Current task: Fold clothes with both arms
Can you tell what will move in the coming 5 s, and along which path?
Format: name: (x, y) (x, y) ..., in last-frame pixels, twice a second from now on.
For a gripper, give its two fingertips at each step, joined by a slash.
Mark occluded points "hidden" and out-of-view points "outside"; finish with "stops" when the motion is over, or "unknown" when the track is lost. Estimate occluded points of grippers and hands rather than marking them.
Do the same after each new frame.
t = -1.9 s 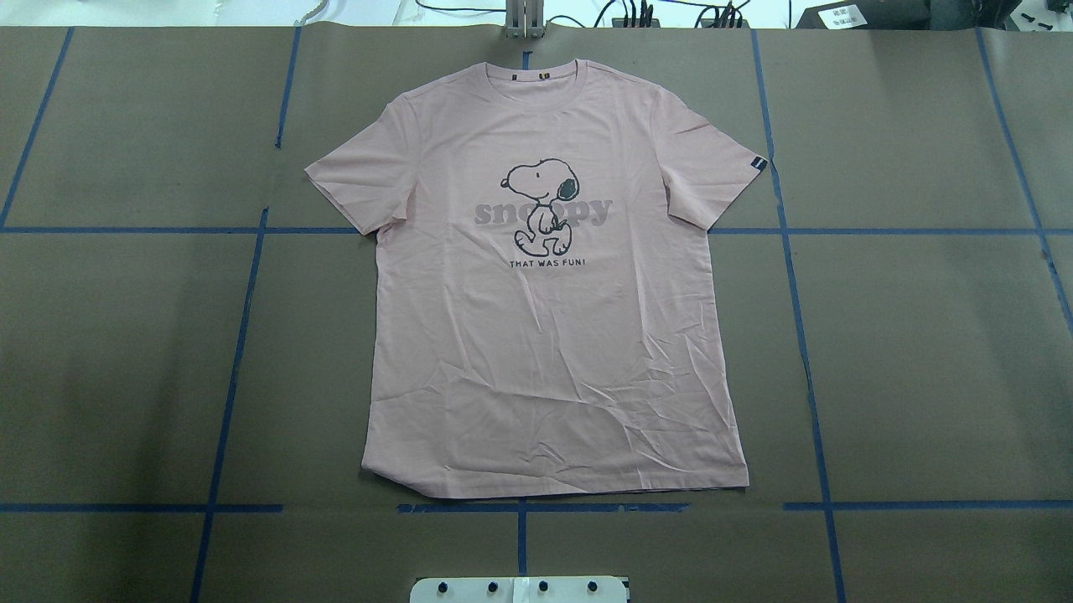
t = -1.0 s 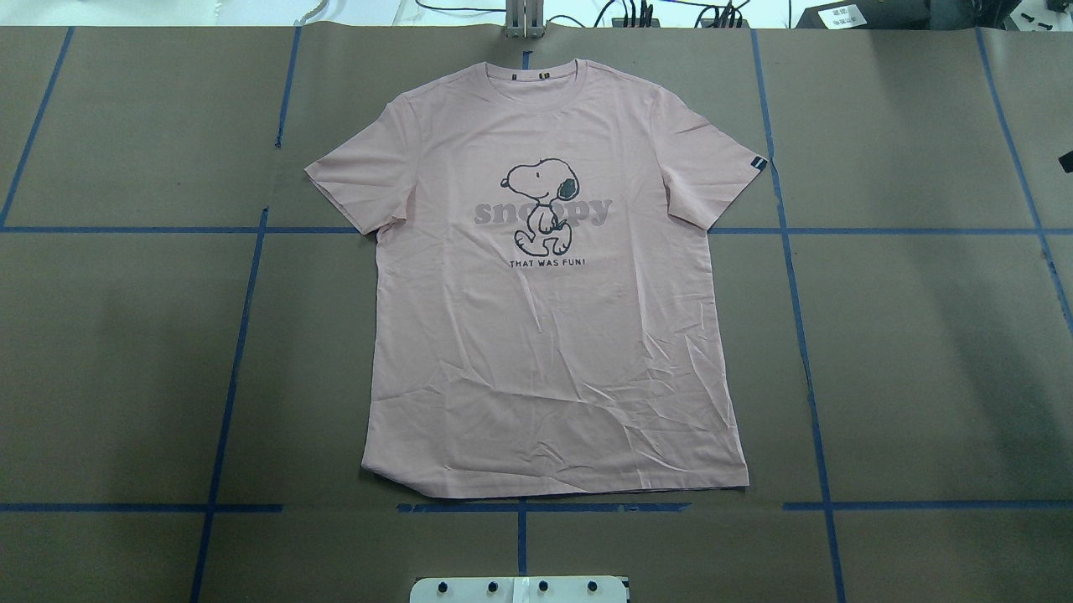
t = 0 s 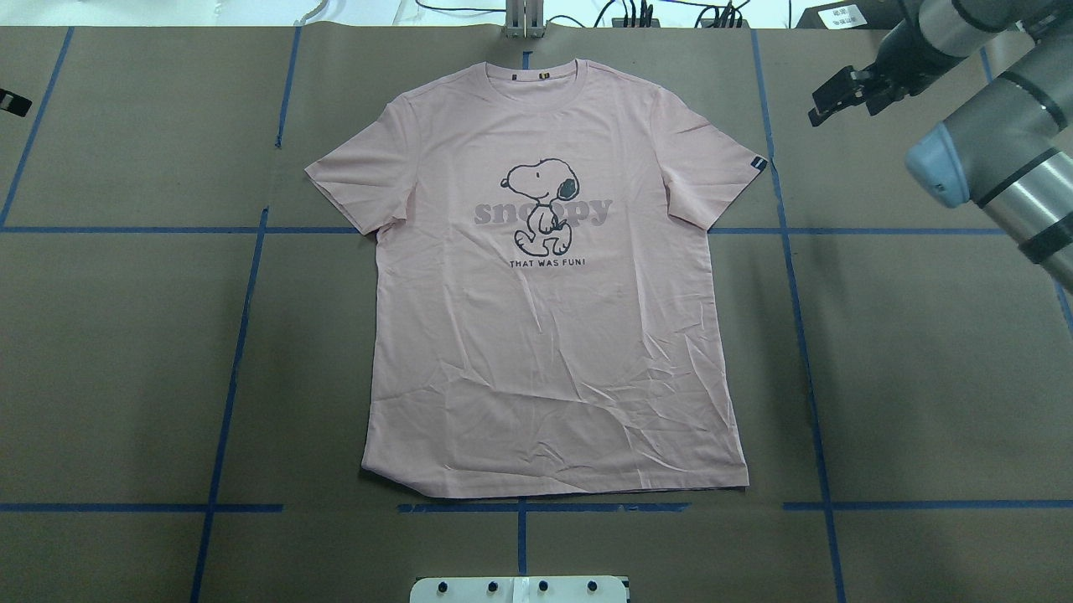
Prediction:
robot's left gripper: outside/(28, 109) (15, 92)/(68, 112) (25, 96)/(75, 115) (25, 93)/(77, 110) (25, 94)/(76, 111) (24, 95)/(76, 111) (24, 95)/(75, 112) (23, 98)/(74, 114) (22, 98)/(74, 114) (41, 93)/(93, 106) (189, 124)/(247, 123)
robot's right gripper: (813, 122)/(866, 112) (757, 148)/(812, 147) (742, 142)/(795, 139) (736, 157)/(786, 153) (740, 162)/(777, 158) (756, 162)/(757, 161) (729, 142)/(729, 142) (643, 123)/(644, 123) (589, 124)/(598, 122) (560, 121)/(611, 119) (581, 115)/(647, 123)

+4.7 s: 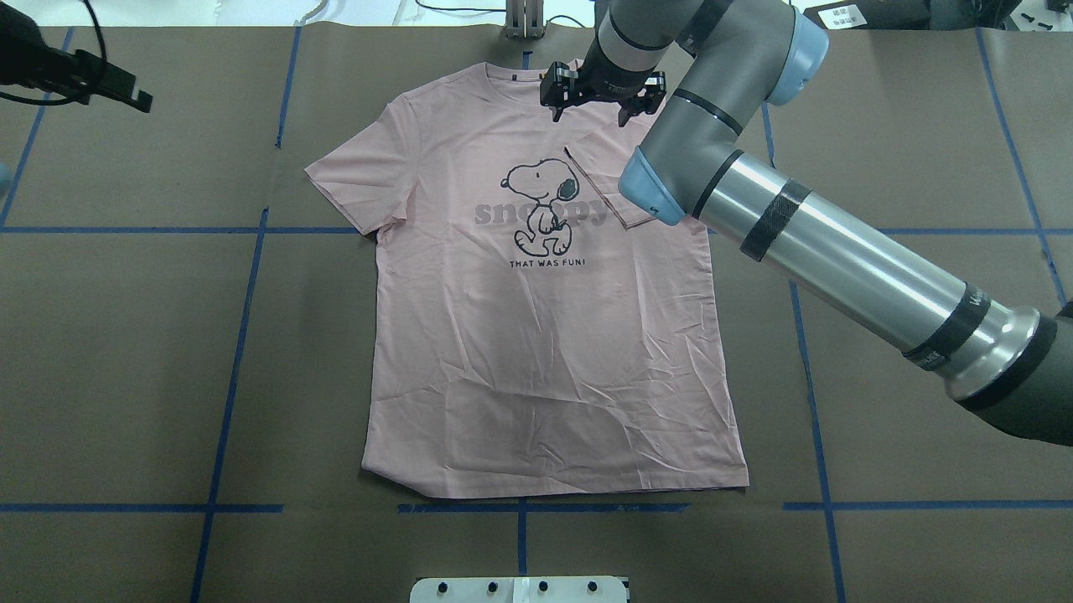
robot's left gripper: (98, 100)/(155, 107) (232, 136)/(288, 132) (276, 163)/(330, 160) (289, 168)/(335, 166) (307, 169)/(326, 168) (327, 162)/(328, 162) (414, 140)/(415, 140) (471, 132)/(471, 132) (475, 147)/(506, 137) (429, 185)/(485, 171) (349, 221)/(414, 213)
robot's right gripper: (559, 118)/(619, 122) (602, 114)/(670, 122) (653, 120)/(722, 126) (672, 121)/(740, 127) (674, 121)/(741, 127) (674, 123)/(742, 128) (675, 123)/(743, 129) (677, 125)/(745, 131) (679, 127)/(747, 133) (720, 174)/(788, 179) (773, 269)/(841, 278)

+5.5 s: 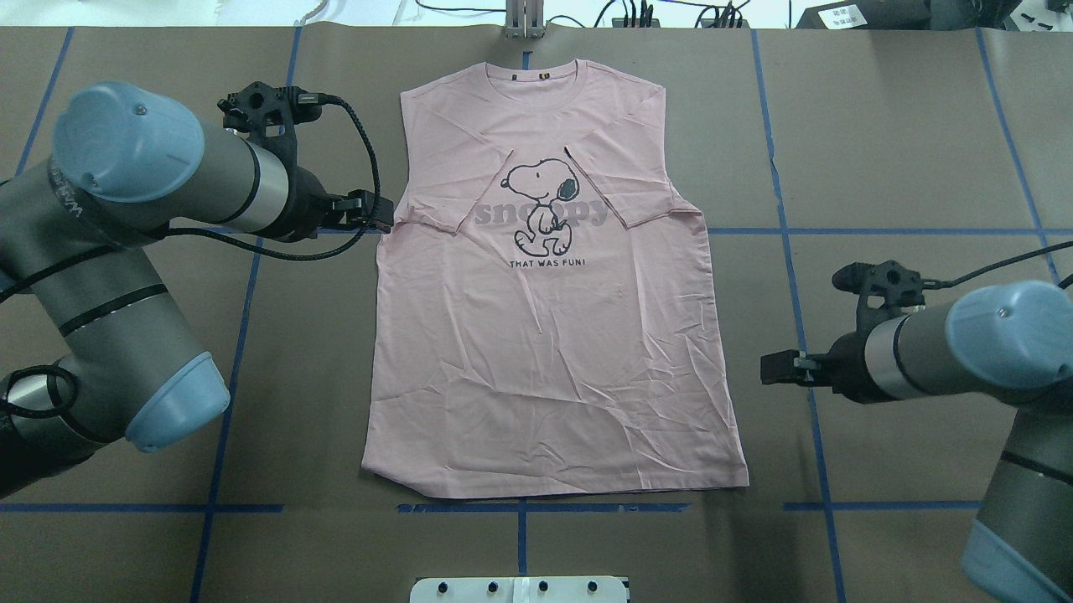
robot's left gripper: (320, 229)/(387, 225) (327, 227)/(394, 223) (330, 225)/(397, 222) (328, 226)/(396, 222) (328, 226)/(395, 223) (329, 226)/(396, 222) (328, 227)/(395, 223) (350, 319)/(416, 299) (366, 443)/(429, 413) (355, 473)/(417, 443) (355, 488)/(418, 459)
robot's right gripper: (766, 375)/(830, 383) (730, 439)/(795, 443) (709, 468)/(773, 469) (701, 472)/(762, 472) (706, 473)/(744, 473) (718, 473)/(731, 473) (723, 470)/(724, 470) (717, 460)/(719, 460) (716, 445)/(718, 445) (707, 442)/(709, 442) (703, 440)/(705, 440)

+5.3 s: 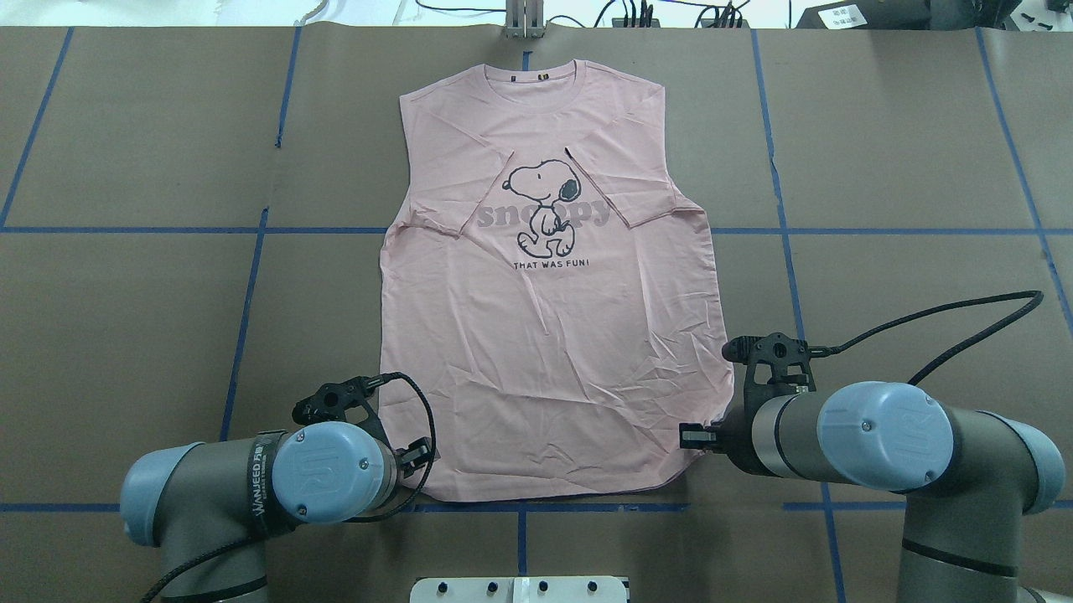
pink Snoopy T-shirt: (548, 293) (548, 293) (548, 293) (547, 293) (538, 313) (531, 315) (528, 299) (525, 278) (521, 250) (521, 232) (524, 218)
robot's left gripper: (356, 490)/(418, 461) (371, 485)/(413, 466) (396, 476)/(397, 475) (394, 468)/(395, 468) (361, 476)/(362, 476) (333, 530)/(333, 530) (334, 493)/(335, 492) (325, 357)/(326, 357) (340, 232)/(341, 232) (344, 171)/(345, 171) (354, 155)/(354, 155)
robot's right gripper: (698, 439)/(700, 439) (696, 436)/(698, 436) (696, 434)/(698, 434) (698, 432)/(700, 433) (711, 466)/(713, 466) (728, 517)/(730, 517) (694, 458)/(696, 458) (691, 310)/(693, 310) (671, 207)/(672, 208) (657, 129)/(658, 130) (635, 78)/(636, 78)

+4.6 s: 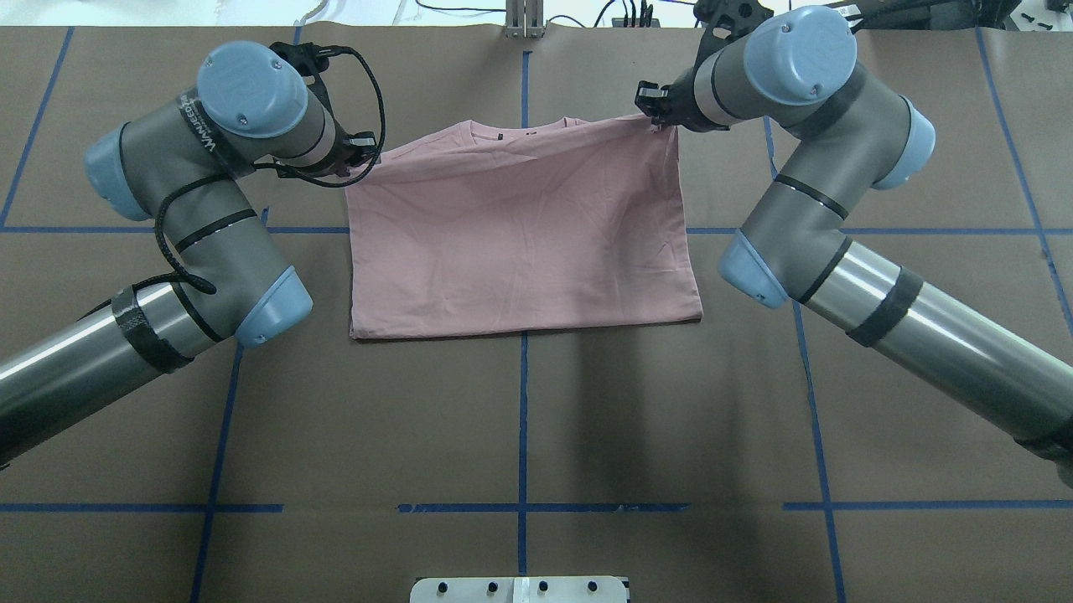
robot's left gripper: (345, 170)/(346, 170) (354, 152)/(355, 152) (358, 145)/(359, 145) (365, 144)/(366, 144) (359, 151)/(359, 151) (355, 153)/(364, 151) (330, 158)/(386, 144) (330, 155)/(389, 140) (334, 150)/(394, 134) (340, 150)/(401, 134) (342, 151)/(404, 135)
robot's right gripper: (655, 120)/(657, 120) (634, 76)/(636, 77) (641, 85)/(643, 85) (635, 109)/(637, 109) (650, 123)/(651, 123) (650, 123)/(652, 123) (643, 130)/(682, 134) (639, 174)/(696, 181) (646, 244)/(704, 253) (661, 269)/(715, 277) (659, 284)/(708, 291)

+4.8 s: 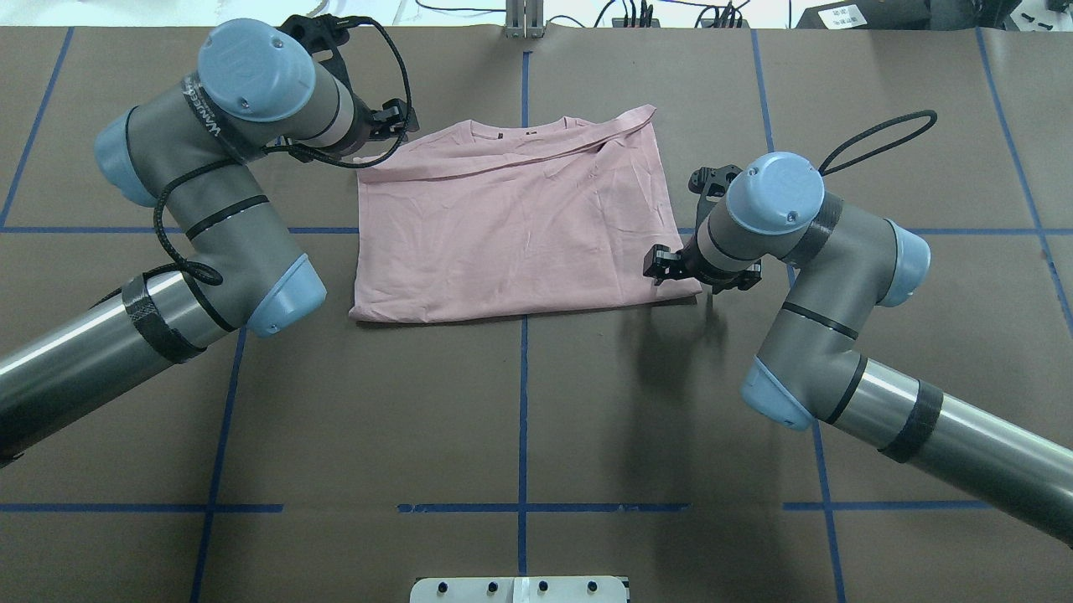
pink Snoopy T-shirt: (521, 219) (521, 219) (527, 223) (592, 281) (662, 366) (672, 379) stops
robot's left gripper: (342, 151)/(403, 135) (344, 152)/(406, 136) (348, 157)/(410, 141) (354, 165)/(416, 148) (370, 186)/(431, 167) (406, 254)/(467, 230) (436, 365)/(490, 330) (447, 409)/(497, 373) (447, 405)/(493, 373) (468, 392)/(479, 384) (470, 373)/(471, 372)
robot's right gripper: (659, 280)/(711, 288) (665, 291)/(699, 295) (686, 296)/(688, 296) (753, 386)/(755, 386) (798, 560)/(802, 560) (731, 578)/(795, 587) (694, 478)/(764, 496) (679, 439)/(748, 461) stops

